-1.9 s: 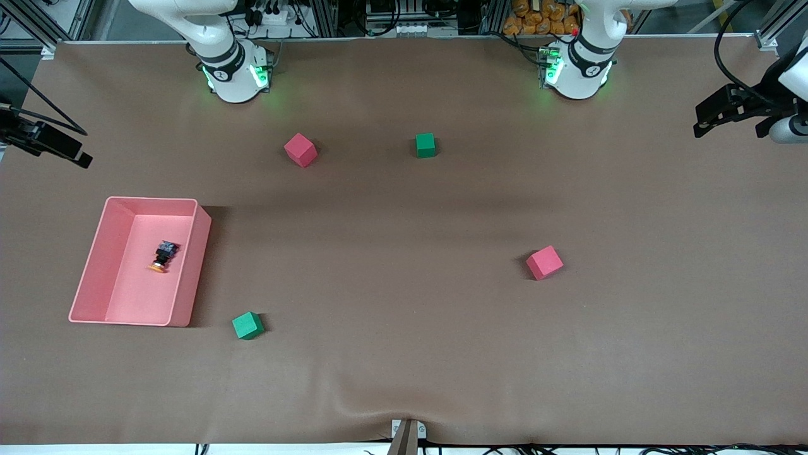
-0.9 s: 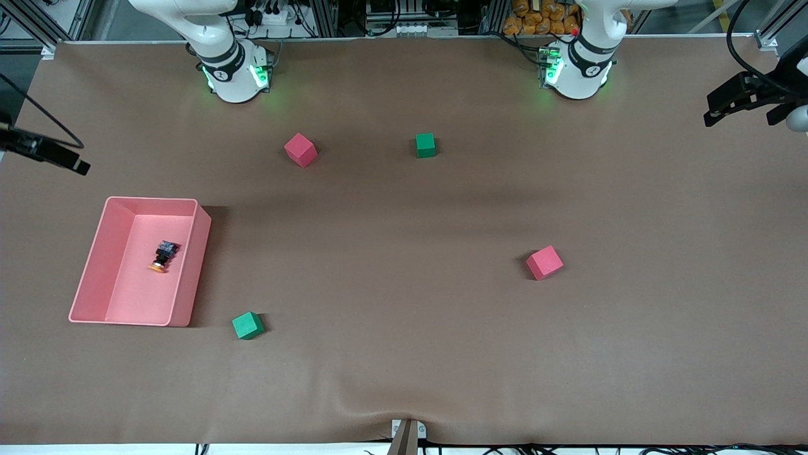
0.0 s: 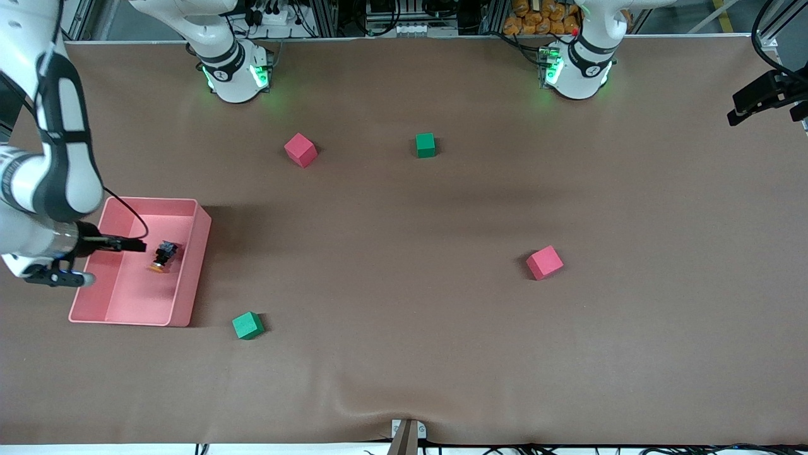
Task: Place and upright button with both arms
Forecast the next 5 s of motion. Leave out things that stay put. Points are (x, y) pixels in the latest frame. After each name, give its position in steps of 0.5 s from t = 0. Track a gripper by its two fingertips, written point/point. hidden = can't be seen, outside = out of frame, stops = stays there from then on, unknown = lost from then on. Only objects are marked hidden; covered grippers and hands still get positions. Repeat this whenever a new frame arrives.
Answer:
black button with orange cap: (164, 255) (164, 255) (164, 255) (147, 251) (201, 249) (342, 251) (426, 239) (429, 236) (425, 235) stops
robot's left gripper: (730, 123)/(789, 117) (732, 123)/(791, 117) (732, 123)/(790, 117) (729, 124)/(788, 119) (725, 127)/(783, 122) (725, 128)/(782, 123) (721, 128)/(777, 124) (717, 135)/(773, 131) (698, 149)/(752, 147) (636, 170)/(685, 169) (538, 188)/(582, 182)
robot's right gripper: (109, 245)/(143, 247) (125, 261)/(158, 262) (148, 265)/(171, 265) (142, 265)/(155, 264) (163, 263)/(178, 263) (339, 269)/(354, 267) (415, 247)/(428, 244) (414, 250)/(430, 244) (370, 268)/(407, 261) (208, 260)/(248, 267) (48, 213)/(90, 229)

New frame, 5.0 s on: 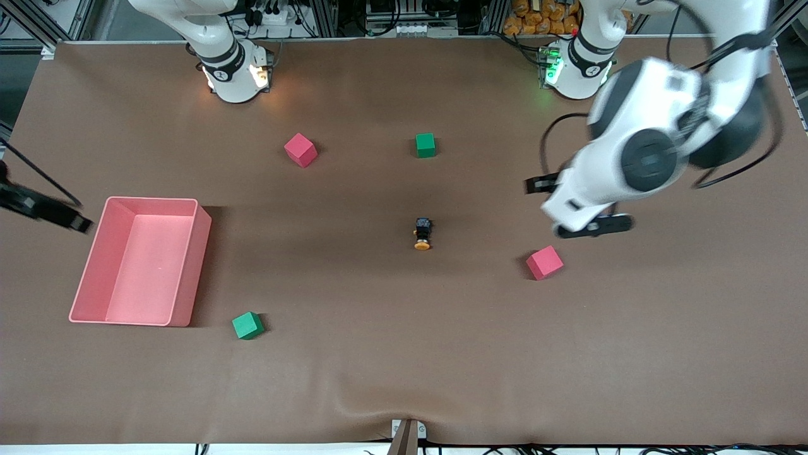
black button with orange cap: (423, 234) (423, 234) (423, 234) hidden hidden hidden hidden hidden hidden hidden (372, 229)
robot's left gripper: (536, 189)/(580, 183) (466, 210)/(506, 206) (434, 228)/(471, 228) (420, 227)/(455, 228) (408, 216)/(441, 217) (409, 222)/(438, 224) (410, 224)/(436, 226) (411, 224)/(434, 226) (415, 225)/(429, 226) (407, 225)/(421, 224) (381, 223)/(395, 222)
robot's right gripper: (45, 210)/(87, 227) (31, 152)/(73, 166) (26, 157)/(71, 169) (23, 161)/(69, 173) (25, 158)/(71, 169) stops

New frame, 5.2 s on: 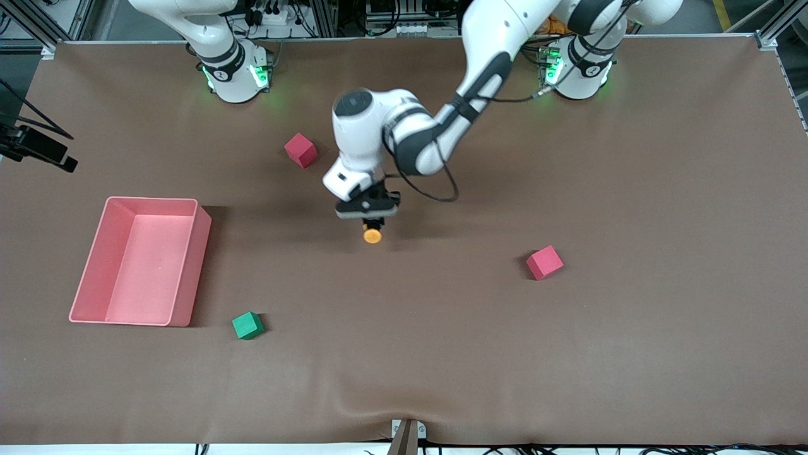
black button with orange cap: (372, 229) (363, 224) (354, 220) (361, 224) (367, 227) stops
robot's left gripper: (366, 224)/(381, 223) (346, 230)/(362, 229) (346, 228)/(360, 227) (359, 235)/(373, 234) (362, 235)/(376, 235) (343, 207)/(372, 204) (324, 155)/(354, 144) (364, 187)/(396, 165) (502, 242)/(532, 209) (621, 237)/(666, 214) (657, 203)/(707, 192)

